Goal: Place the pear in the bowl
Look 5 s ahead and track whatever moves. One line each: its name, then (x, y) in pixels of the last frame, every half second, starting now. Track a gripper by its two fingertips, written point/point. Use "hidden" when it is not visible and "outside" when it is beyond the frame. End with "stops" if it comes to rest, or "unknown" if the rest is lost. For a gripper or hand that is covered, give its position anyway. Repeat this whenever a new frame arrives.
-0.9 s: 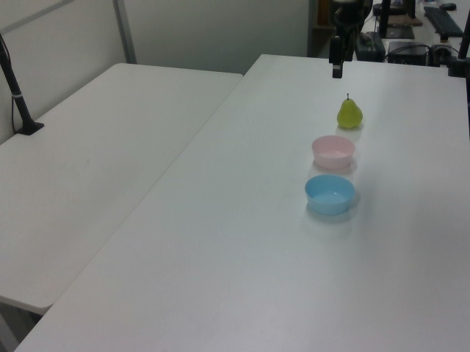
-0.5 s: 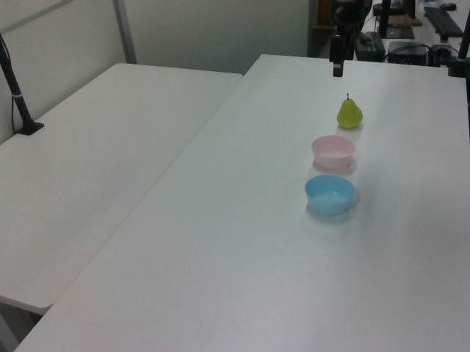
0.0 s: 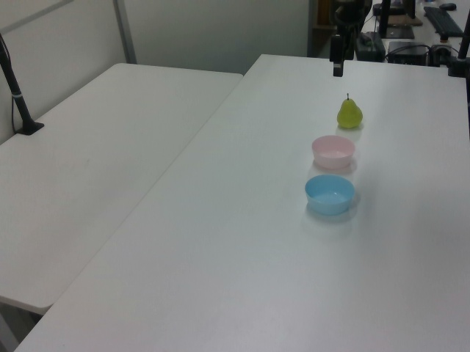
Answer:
green pear: (350, 114) (350, 114) (350, 114) (350, 114) (350, 114) (350, 114) (353, 95) (348, 90) (340, 111) (331, 137) (327, 145)
gripper: (348, 61)/(338, 76) (357, 51)/(346, 66) (371, 51)/(362, 64) (360, 83)/(354, 97) (355, 102)/(351, 116) (351, 107)/(348, 119) (353, 91)/(351, 102) (353, 77)/(350, 88) (342, 104)/(338, 117) (333, 130)/(329, 143) (329, 140)/(325, 153)

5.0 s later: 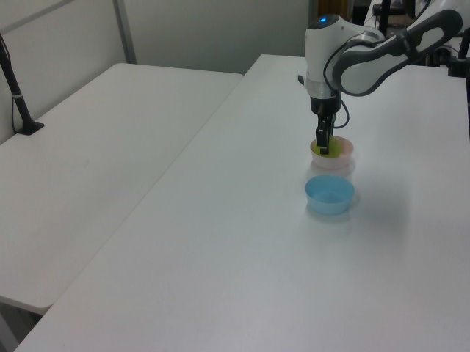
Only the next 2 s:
gripper: (329, 140)/(325, 153) (330, 133)/(322, 152) (333, 89)/(323, 107) (336, 66)/(325, 82) unknown

